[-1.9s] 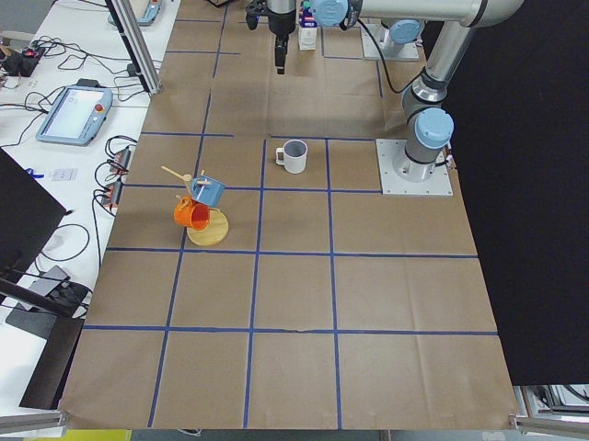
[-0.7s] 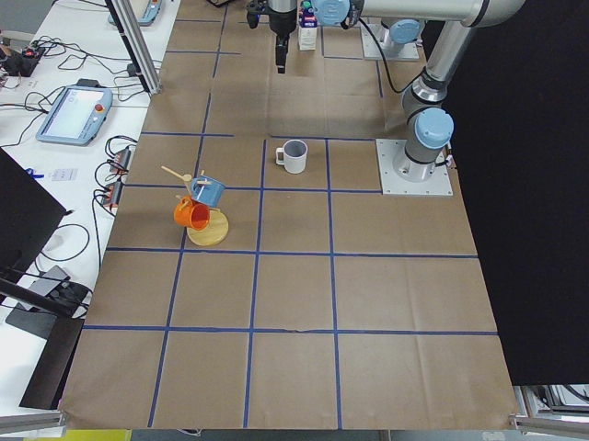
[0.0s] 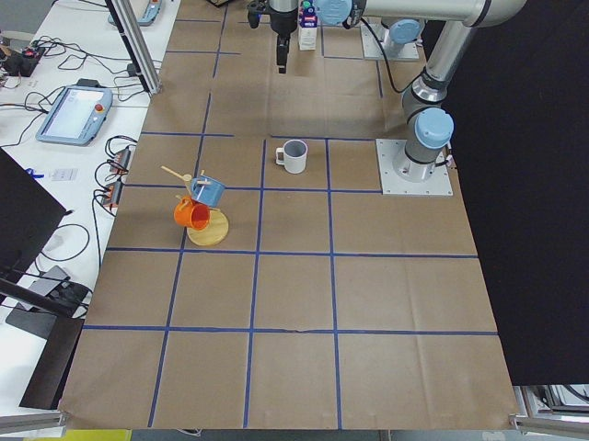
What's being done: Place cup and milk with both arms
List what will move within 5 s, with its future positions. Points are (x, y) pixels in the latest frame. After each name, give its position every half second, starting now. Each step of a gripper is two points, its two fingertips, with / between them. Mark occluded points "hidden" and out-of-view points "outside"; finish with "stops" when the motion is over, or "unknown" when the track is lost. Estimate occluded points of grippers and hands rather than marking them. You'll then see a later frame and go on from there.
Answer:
white mug: (294, 156) (294, 156) (294, 156) (294, 156) (294, 156) (293, 156) (282, 149) (271, 142) (260, 132) (246, 105) (236, 90)
robot's left gripper: (283, 73)/(285, 54) (279, 86)/(283, 68) (281, 133)/(285, 113) (292, 156)/(294, 136) (292, 162)/(294, 143) (290, 168)/(292, 150) (292, 169)/(293, 156) (290, 161)/(290, 160) (259, 137)/(259, 137) (239, 104)/(240, 103) (232, 92)/(233, 92)

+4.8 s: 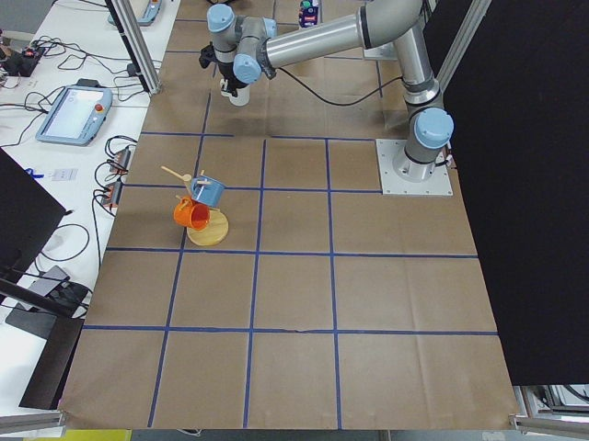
robot's left gripper: (236, 95)/(236, 95) (229, 91)/(229, 91) (230, 95)/(230, 95) (231, 95)/(231, 95) (231, 96)/(232, 95) (231, 99)/(233, 96) (231, 100)/(236, 89) (234, 84)/(241, 69) (254, 65)/(261, 48) (291, 61)/(294, 43) (310, 72)/(310, 53)
robot's right gripper: outside outside outside outside outside outside outside outside outside outside (309, 5)/outside

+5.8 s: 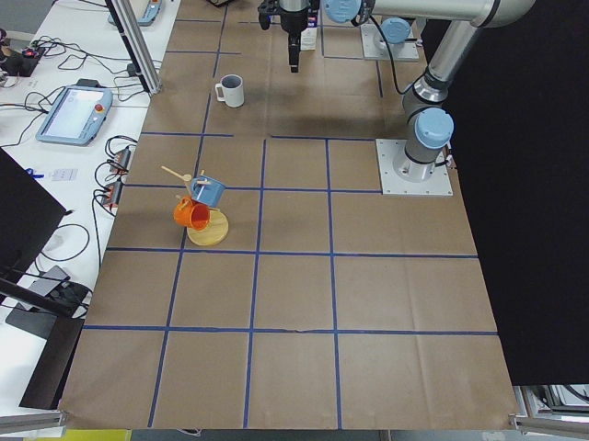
blue and white milk carton: (308, 26) (308, 25) (307, 25) hidden hidden hidden (234, 50) (232, 54) (230, 62) stops
robot's right gripper: (312, 15)/(306, 3) (309, 16)/(305, 7) (305, 12)/(303, 5) outside outside outside (235, 23)/(235, 15) (228, 51)/(229, 43) (226, 58)/(226, 50) (224, 54)/(225, 40) (231, 32)/(231, 18)

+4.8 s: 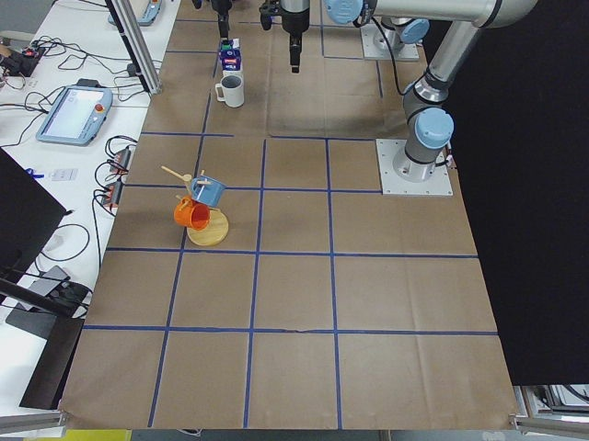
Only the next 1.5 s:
robot's right gripper: (226, 44)/(227, 30) (242, 15)/(241, 1) outside outside

